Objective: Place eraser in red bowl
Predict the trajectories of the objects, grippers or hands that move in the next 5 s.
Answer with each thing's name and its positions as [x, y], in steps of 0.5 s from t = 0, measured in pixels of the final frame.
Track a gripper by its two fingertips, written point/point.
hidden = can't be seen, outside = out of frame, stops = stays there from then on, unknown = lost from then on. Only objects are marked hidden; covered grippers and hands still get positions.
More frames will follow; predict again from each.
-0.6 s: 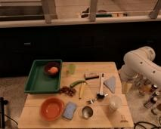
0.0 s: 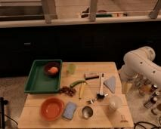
robot's right gripper: [124, 93]/[119, 75] [124, 93]/[119, 75] [120, 93]/[116, 75] [113, 91]/[108, 74] [108, 88]/[104, 73] [105, 87]/[101, 72] [102, 86]/[99, 71] [100, 84]/[97, 70] [99, 84]/[96, 70] [97, 83]/[94, 69] [96, 83]/[93, 69]

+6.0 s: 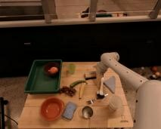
wooden board eraser: [92, 76] [92, 76] [92, 76] [92, 76] [92, 76] [92, 76] [92, 76] [92, 76] [91, 76] [89, 76] [87, 77]
robot's right gripper: [97, 82]/[94, 69] [97, 82]/[94, 69] [97, 82]/[94, 69] [97, 82]/[95, 69] [97, 81]/[95, 69] [97, 81]/[95, 69] [97, 81]/[95, 69] [97, 81]/[95, 69] [97, 76]/[96, 74] [95, 76]/[95, 75] [91, 77]/[91, 77]

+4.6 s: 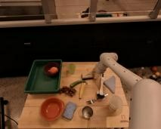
wooden board eraser: [89, 77] [87, 77] [85, 77] [83, 77] [81, 77] [80, 77] [77, 78] [74, 81] [70, 84] [66, 89] [61, 93]
robot's right gripper: [93, 77]/[93, 76] [91, 77]/[91, 76] [92, 73]/[91, 73] [90, 71]/[90, 70] [89, 72]/[89, 71] [86, 72]/[85, 72] [82, 74]/[82, 73] [78, 76]/[78, 75] [74, 80]/[74, 79] [70, 82]/[69, 81] [63, 86]/[62, 86]

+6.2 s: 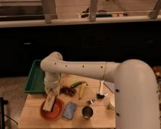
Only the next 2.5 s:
wooden board eraser: [50, 103] [50, 105] [51, 107] [50, 107] [49, 108] [53, 107]
robot's right gripper: [52, 96]/[51, 96] [52, 98]/[51, 98] [52, 100]/[51, 100] [56, 101]/[46, 100] [59, 101]/[40, 99] [59, 101]/[40, 99]

